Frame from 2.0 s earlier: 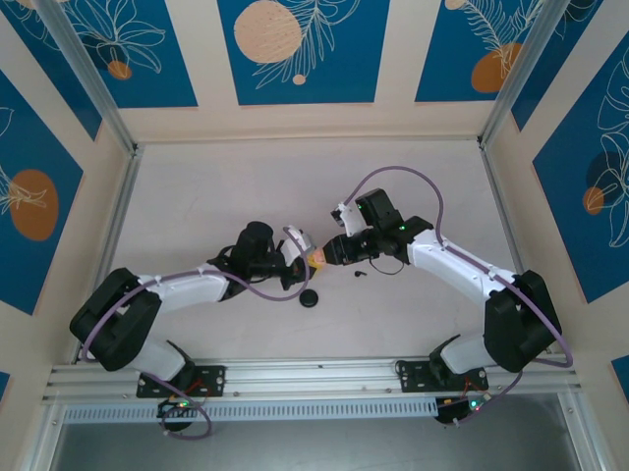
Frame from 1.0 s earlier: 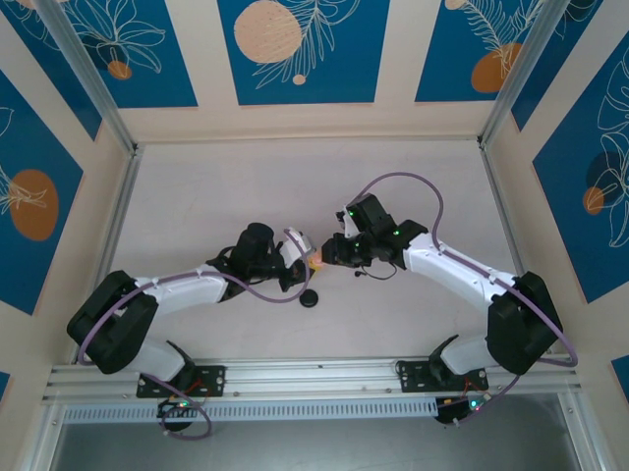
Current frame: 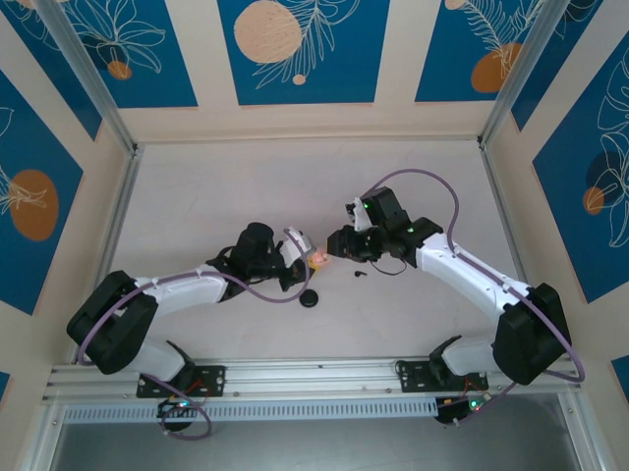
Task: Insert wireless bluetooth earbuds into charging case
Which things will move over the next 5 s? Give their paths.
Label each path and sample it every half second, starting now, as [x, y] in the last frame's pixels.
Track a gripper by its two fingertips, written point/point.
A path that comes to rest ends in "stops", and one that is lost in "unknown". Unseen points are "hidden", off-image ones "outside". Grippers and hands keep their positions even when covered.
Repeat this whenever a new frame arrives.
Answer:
pink charging case: [319, 257] [320, 255] [321, 254] [317, 253] [312, 252] [307, 251] [290, 250] [273, 249] [270, 250] [266, 251] [259, 253]
robot's left gripper: [317, 263]/[319, 266] [317, 262]/[319, 266] [318, 261]/[320, 264] [319, 259]/[321, 262] [316, 260]/[318, 263] [303, 257]/[305, 259] [277, 253]/[280, 254] [270, 255]/[273, 257] [269, 256]/[272, 257] [268, 256]/[271, 258] [260, 263]/[263, 264]
robot's right gripper: [332, 244]/[340, 246] [330, 249]/[339, 251] [330, 244]/[339, 246] [344, 237]/[352, 240] [343, 236]/[350, 241] [332, 230]/[341, 234] [313, 244]/[324, 245] [297, 248]/[307, 249] [302, 261]/[312, 261] [311, 262]/[322, 260] [306, 267]/[316, 261]

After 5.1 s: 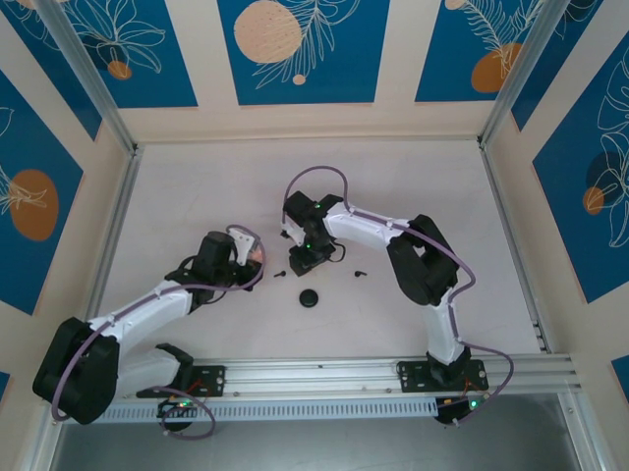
pink charging case: [257, 254] [255, 255] [258, 256] [273, 259] [297, 259] [316, 261] stops
robot's left gripper: [258, 264]/[262, 265] [257, 264]/[260, 265] [257, 264]/[260, 265] [269, 265]/[272, 267] [297, 265]/[299, 267] [315, 267]/[316, 270] stops
robot's right gripper: [305, 267]/[315, 260] [307, 269]/[315, 263] [310, 267]/[316, 263] [321, 265]/[327, 262] [338, 247]/[344, 246] [334, 239]/[339, 237] [321, 239]/[325, 236] [316, 244]/[320, 242] [316, 251]/[320, 248] [315, 254]/[320, 251] [315, 256]/[319, 252]

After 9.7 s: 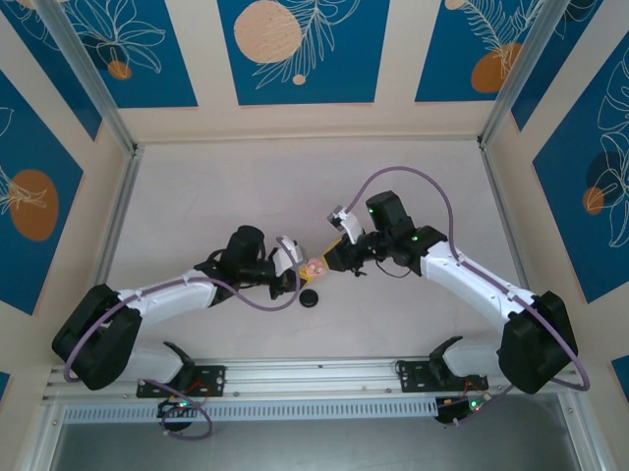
pink charging case: [316, 268] [313, 270] [321, 271] [325, 272] [325, 275] [326, 277] [328, 279] [328, 280] [328, 280] [329, 279] [348, 263]
robot's left gripper: [311, 274]/[312, 277] [310, 273]/[311, 276] [318, 278]/[318, 281] [322, 278]/[322, 281] [323, 278]/[323, 281] [323, 277]/[324, 281] [325, 280]/[325, 283] [326, 281]/[326, 285] [326, 281]/[326, 285] [326, 278]/[326, 287] [321, 261]/[326, 283]
robot's right gripper: [325, 253]/[330, 248] [321, 261]/[326, 256] [342, 245]/[348, 241] [334, 255]/[340, 252] [327, 262]/[332, 260] [342, 255]/[347, 249] [340, 280]/[344, 260] [335, 279]/[335, 260] [332, 279]/[331, 267] [332, 276]/[331, 271] [350, 262]/[351, 258]

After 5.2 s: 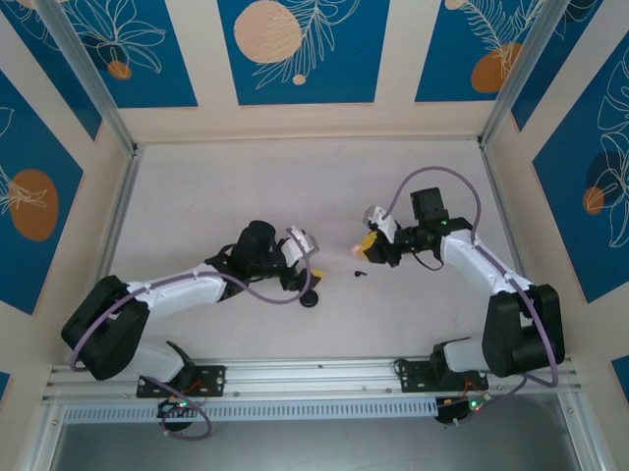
pink charging case: [360, 251] [381, 241] [386, 241] [390, 241] [394, 241] stops
robot's left gripper: [315, 253]/[324, 273] [305, 249]/[318, 265] [303, 264]/[315, 279] [304, 278]/[317, 292] [309, 285]/[325, 298] [300, 289]/[318, 299] [300, 294]/[319, 303] [299, 295]/[319, 304] [303, 296]/[317, 303] stops
robot's right gripper: [364, 249]/[366, 245] [387, 239]/[390, 236] [391, 240]/[394, 238] [393, 240]/[396, 239] [396, 239]/[403, 236] [399, 232]/[409, 228] [386, 219]/[397, 214] [375, 221]/[386, 215] [374, 220]/[384, 214] [375, 222]/[386, 216] [381, 221]/[391, 220]

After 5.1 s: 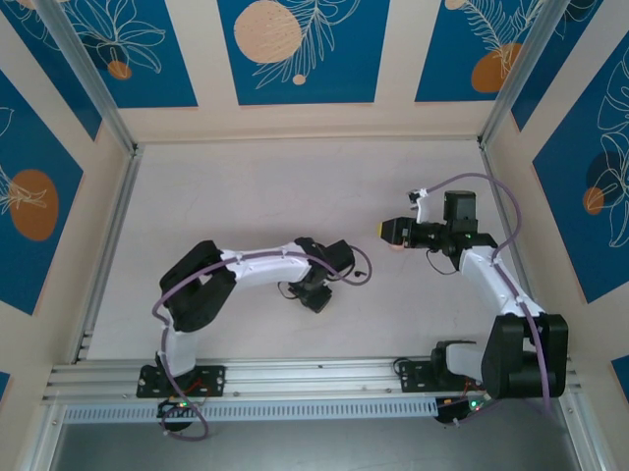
round black charging case: [309, 298] hidden hidden hidden hidden hidden [337, 287] [337, 279] [334, 274] [327, 282] [323, 281]
robot's left gripper: [306, 295]/[317, 305] [318, 295]/[324, 307] [330, 296]/[333, 310] [332, 295]/[335, 309] [334, 293]/[337, 307] [334, 293]/[337, 307] [332, 275]/[341, 308] [319, 261]/[328, 288] [318, 267]/[321, 292] [321, 271]/[320, 292] [323, 280]/[321, 290]
robot's right gripper: [381, 226]/[391, 227] [372, 251]/[380, 255] [359, 278]/[366, 283] [346, 292]/[353, 296] [341, 295]/[348, 299] [339, 297]/[342, 299] [343, 291]/[345, 292] [347, 274]/[349, 274] [343, 270]/[345, 267] [336, 280]/[337, 277] [332, 281]/[333, 278]

